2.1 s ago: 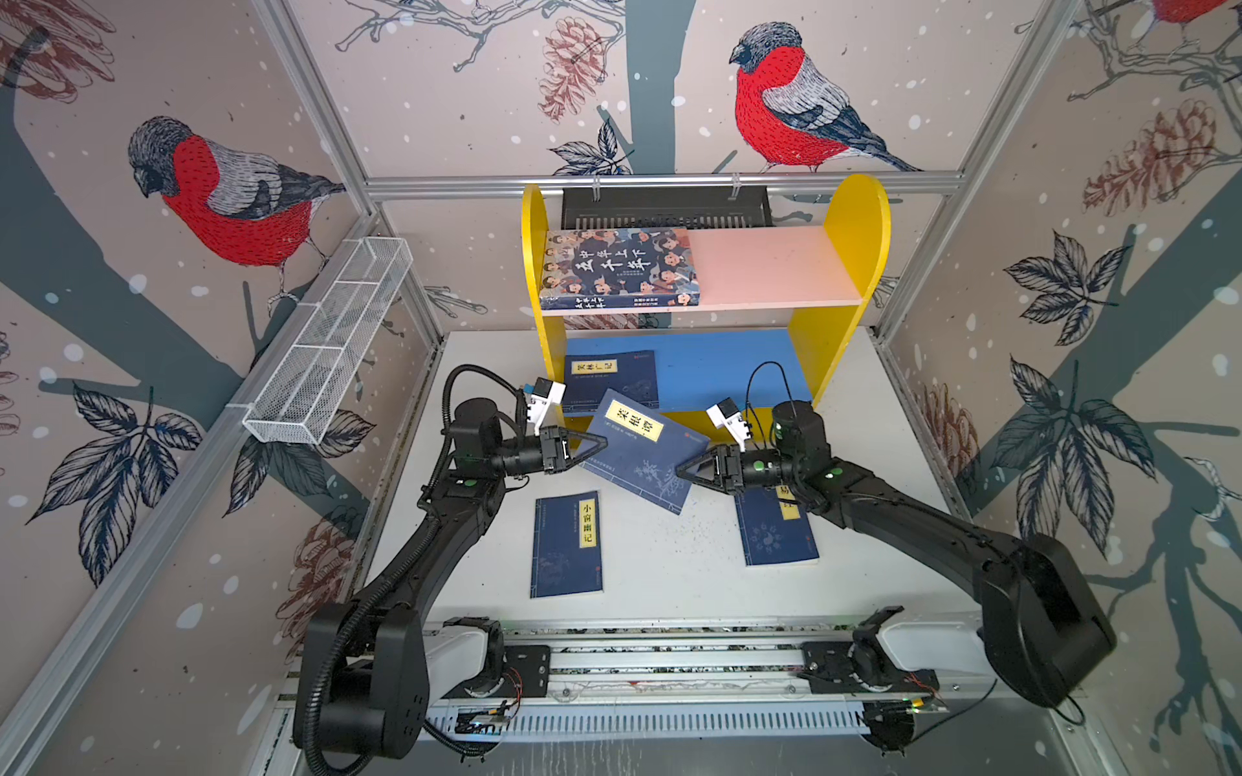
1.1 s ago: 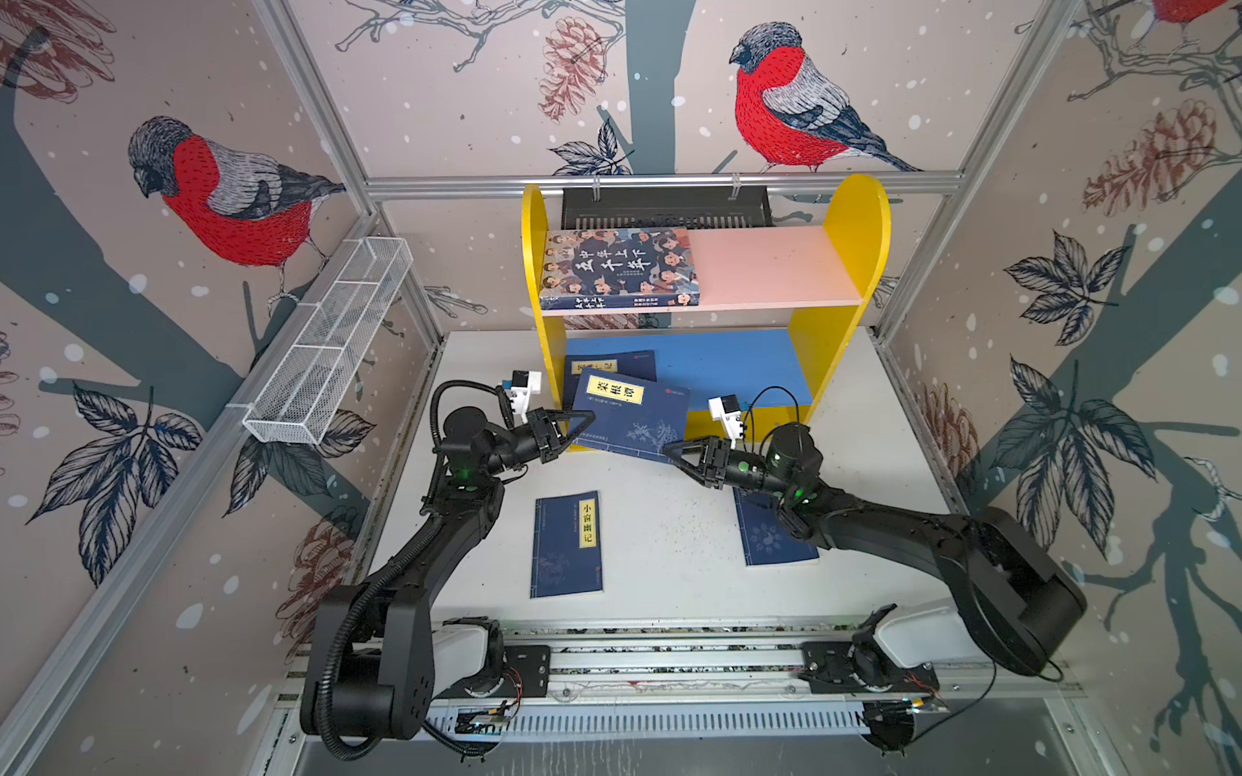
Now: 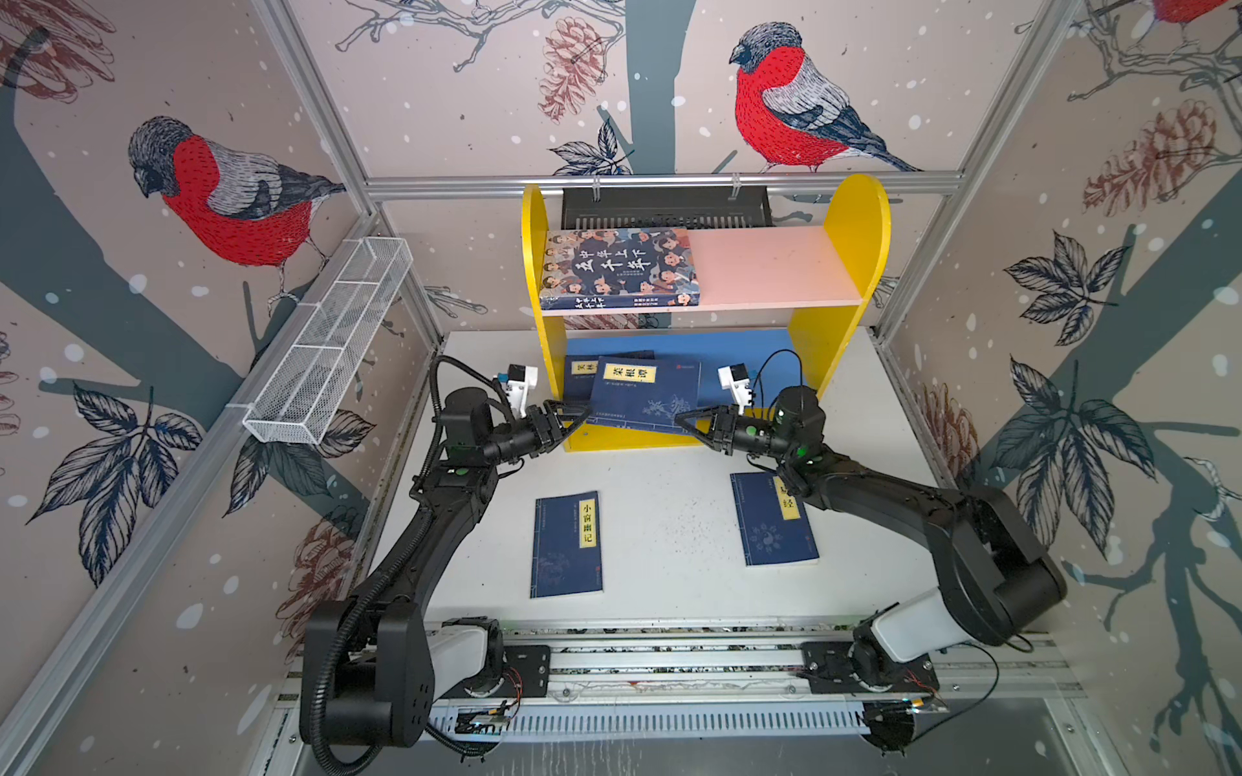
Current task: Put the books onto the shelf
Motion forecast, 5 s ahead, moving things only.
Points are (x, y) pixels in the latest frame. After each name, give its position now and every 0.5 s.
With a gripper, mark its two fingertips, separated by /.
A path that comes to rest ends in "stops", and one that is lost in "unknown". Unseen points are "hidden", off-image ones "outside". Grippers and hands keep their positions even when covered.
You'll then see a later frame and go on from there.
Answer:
navy book with yellow label: (644, 394) (640, 382) (631, 372) (623, 375) (621, 377) stops
robot's right gripper: (678, 420)/(678, 421) (676, 405)/(677, 406) (664, 391)/(664, 392) (655, 389)/(656, 391) (652, 386)/(659, 392) (662, 382)/(674, 389) (664, 377)/(674, 382) stops

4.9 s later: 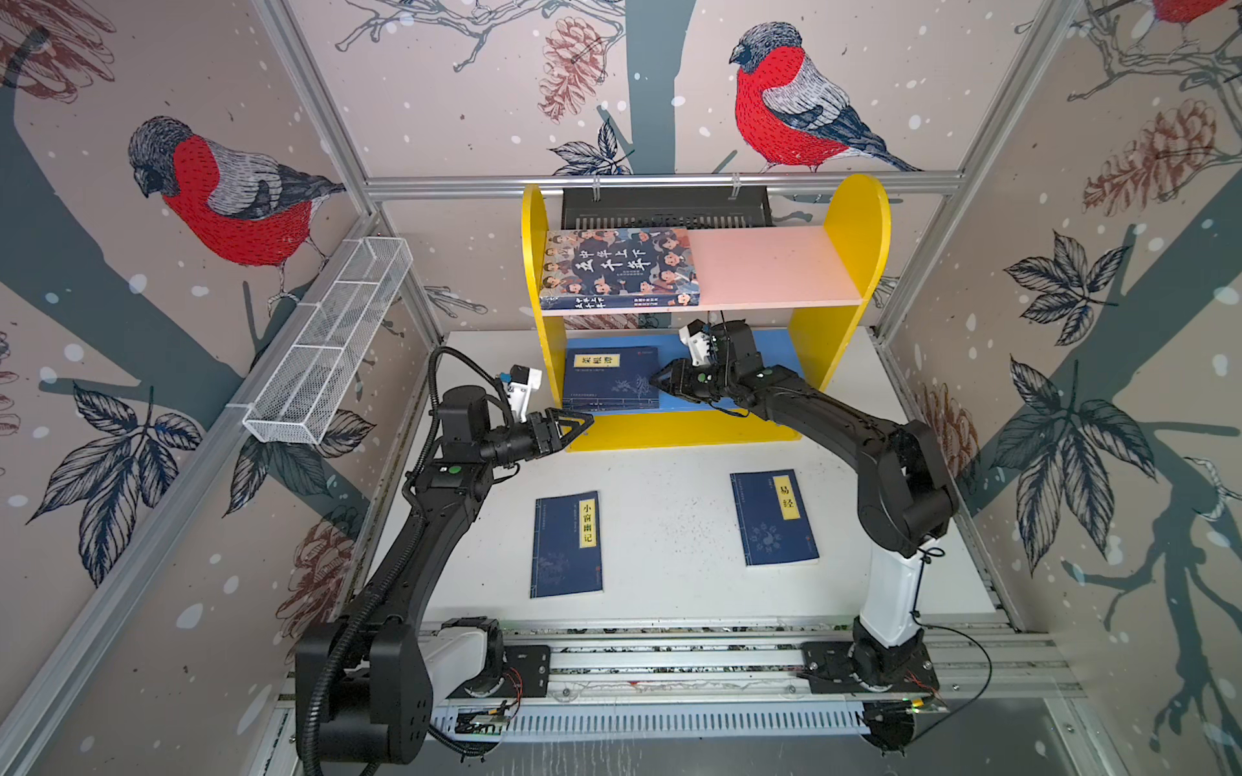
robot's left gripper: (580, 424)/(591, 419) (573, 412)/(588, 408) (571, 414)/(586, 410) (570, 418)/(585, 413) (568, 418)/(583, 413) (567, 418)/(582, 413) (566, 419)/(581, 413) (566, 419)/(581, 414) (566, 418)/(581, 412) (566, 418)/(581, 412) (541, 425)/(563, 416)
robot's right gripper: (652, 379)/(662, 382) (662, 369)/(674, 373) (655, 356)/(665, 360) (652, 350)/(657, 352) (652, 350)/(652, 350) (654, 350)/(654, 350) (653, 349)/(653, 349) (649, 351)/(649, 351) (649, 350)/(649, 350) (648, 350)/(657, 352) (668, 363)/(680, 367)

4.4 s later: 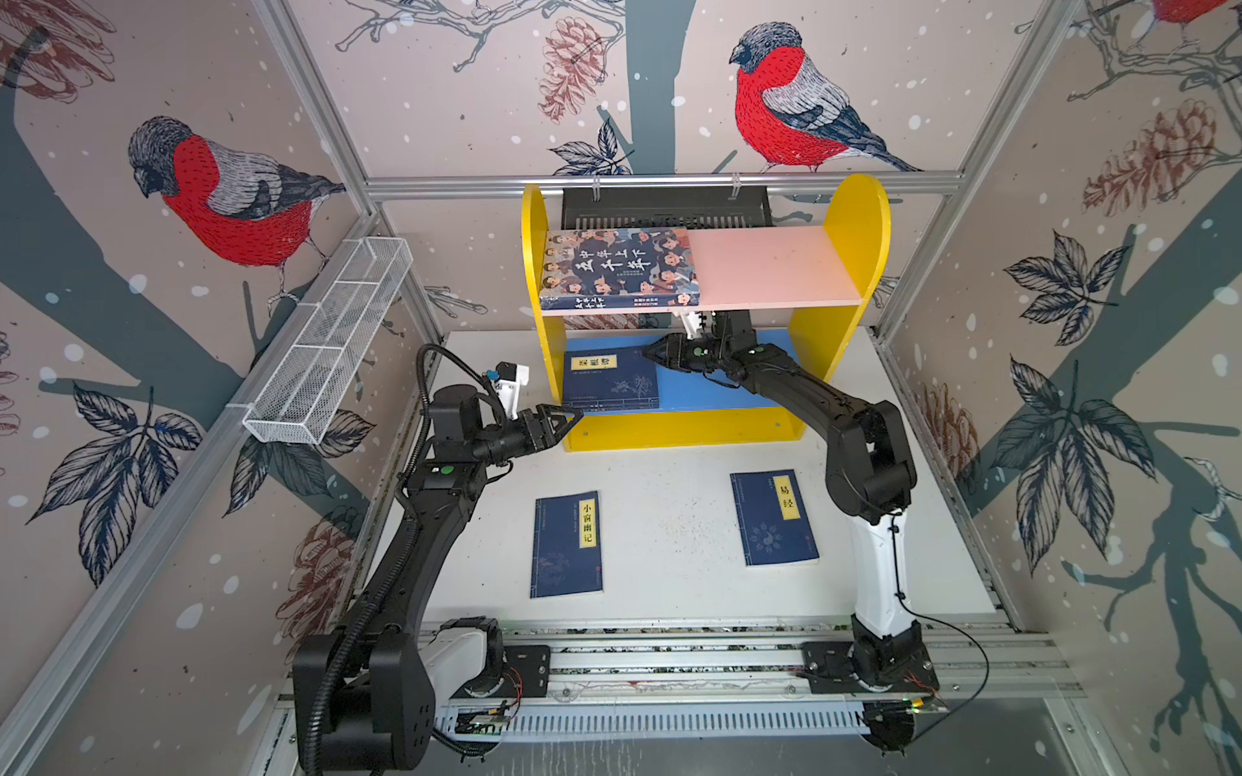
navy book with yellow label: (567, 543) (567, 543) (567, 543) (567, 543) (567, 543) (581, 542) (586, 541) (594, 541) stops
robot's left gripper: (566, 418)/(581, 412) (553, 420)/(572, 413) (514, 470)/(540, 453) (518, 514)/(543, 495) (529, 521)/(552, 504) (550, 520)/(570, 503) (548, 520)/(569, 502) (560, 529)/(581, 512) stops
robot's right gripper: (646, 351)/(653, 353) (665, 355)/(677, 358) (661, 432)/(674, 433) (621, 516)/(637, 517) (596, 528)/(613, 531) (603, 517)/(616, 520) (621, 501)/(634, 505) (626, 525)/(642, 529) (620, 523)/(634, 527) stops

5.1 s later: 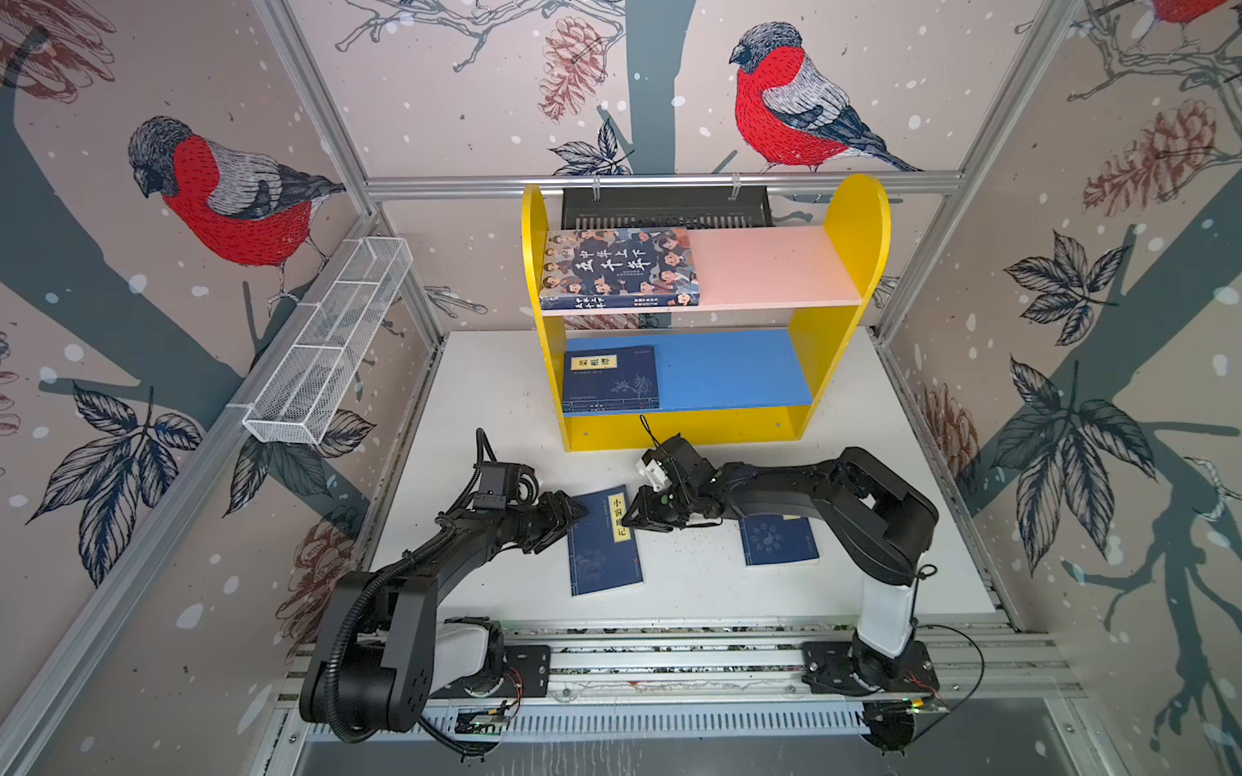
navy book with yellow label: (602, 539) (603, 538) (609, 533) (615, 533) (619, 524) (617, 517) (613, 513) (612, 510) (610, 504) (606, 496) (602, 487)
robot's left gripper: (568, 530)/(587, 512) (565, 527)/(583, 509) (573, 535)/(589, 518) (580, 533)/(592, 520) (578, 526)/(591, 508) (584, 525)/(595, 508) (594, 518)/(600, 506) (598, 512)/(600, 507) (597, 504)/(598, 501) (592, 489)/(593, 487) (589, 481)/(590, 478)
robot's right gripper: (623, 519)/(631, 521) (629, 514)/(630, 514) (630, 509)/(631, 510) (628, 511)/(637, 514) (632, 510)/(634, 511) (629, 497)/(630, 497) (628, 495)/(629, 496) (630, 494)/(630, 495) (645, 482)/(657, 488) (671, 489)/(685, 498) (671, 513)/(684, 524)

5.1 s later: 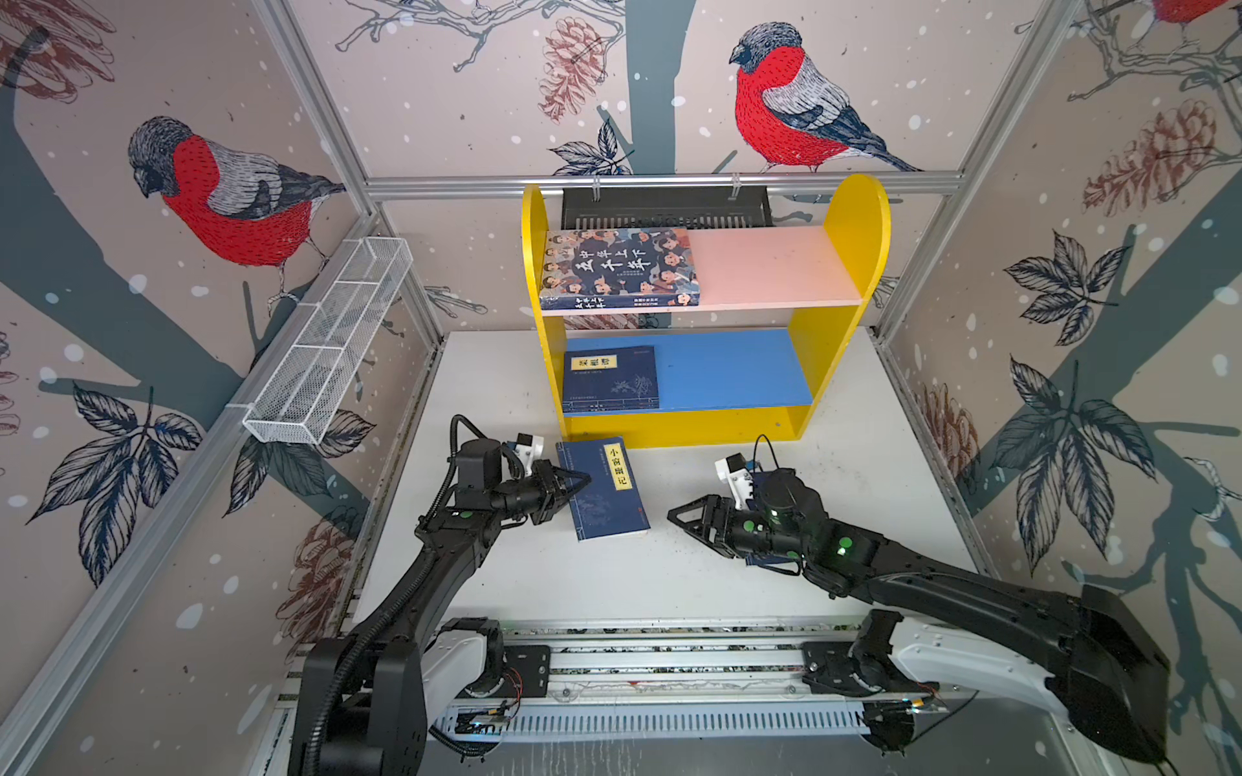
navy book with yellow label: (602, 487) (592, 485) (592, 472) (592, 477) (590, 479) (586, 481) (588, 485) (622, 469) (645, 478) (639, 512) (634, 501)
robot's left gripper: (588, 481)/(589, 478) (578, 480)/(579, 478) (578, 469)/(578, 466) (579, 474)/(579, 471) (578, 476)/(578, 473) (574, 481)/(575, 477) (571, 491)/(576, 471) (574, 483)/(584, 469) (580, 490)/(589, 483) (590, 496)/(594, 492) (603, 501)/(603, 501)
robot's right gripper: (669, 516)/(682, 526) (637, 530)/(651, 541) (614, 515)/(624, 531) (607, 503)/(612, 522) (613, 500)/(614, 505) (611, 498)/(611, 500) (615, 497)/(616, 499) (648, 479)/(649, 480) (682, 485)/(683, 485) (678, 513)/(678, 513) (669, 512)/(669, 511)

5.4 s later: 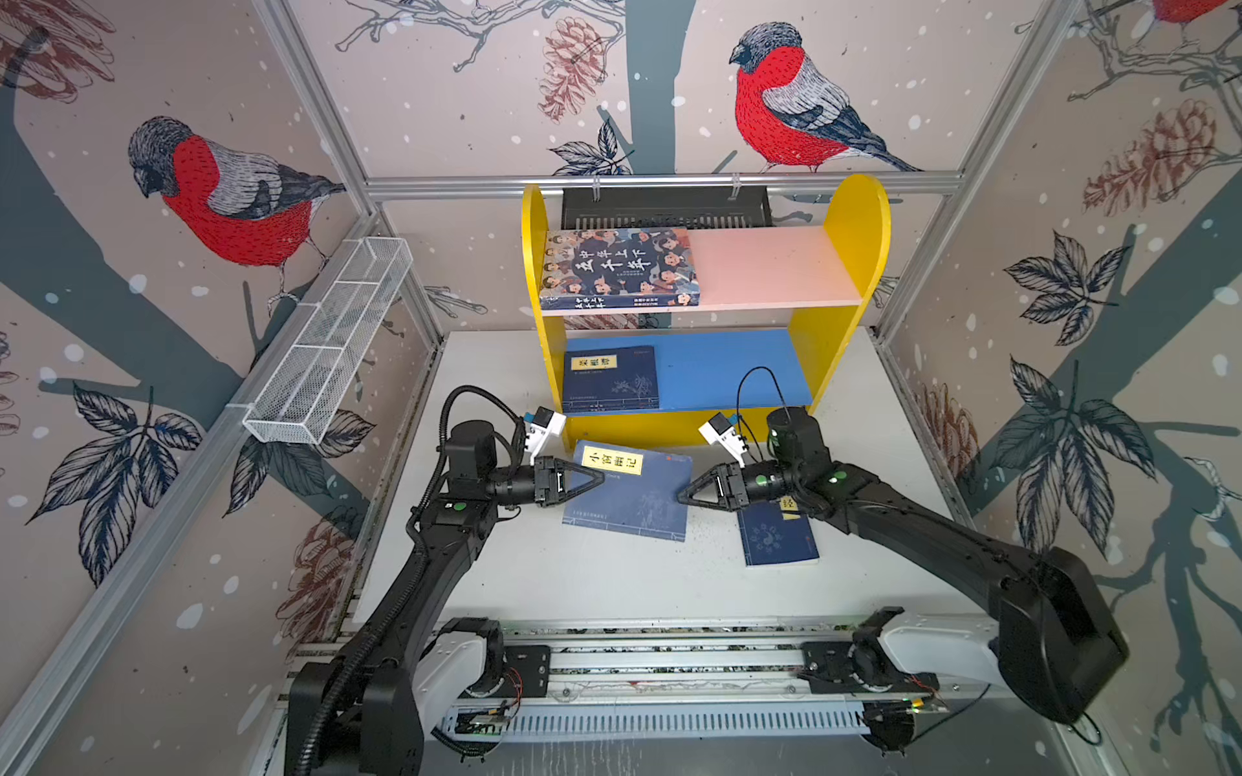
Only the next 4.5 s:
navy book with yellow label: (631, 489) (629, 465) (627, 458) (650, 416) (659, 387) (652, 368) (642, 366) (639, 373) stops
robot's left gripper: (602, 478)/(602, 478) (601, 454)/(601, 453) (597, 455)/(598, 454) (578, 443)/(587, 435) (571, 446)/(584, 441) stops
robot's right gripper: (680, 498)/(685, 499) (667, 488)/(669, 490) (669, 476)/(669, 476) (688, 437)/(688, 438) (699, 397)/(700, 398) (688, 381)/(688, 383) (679, 372)/(680, 373) (673, 380)/(674, 382) (676, 374)/(682, 381) (682, 373)/(685, 376)

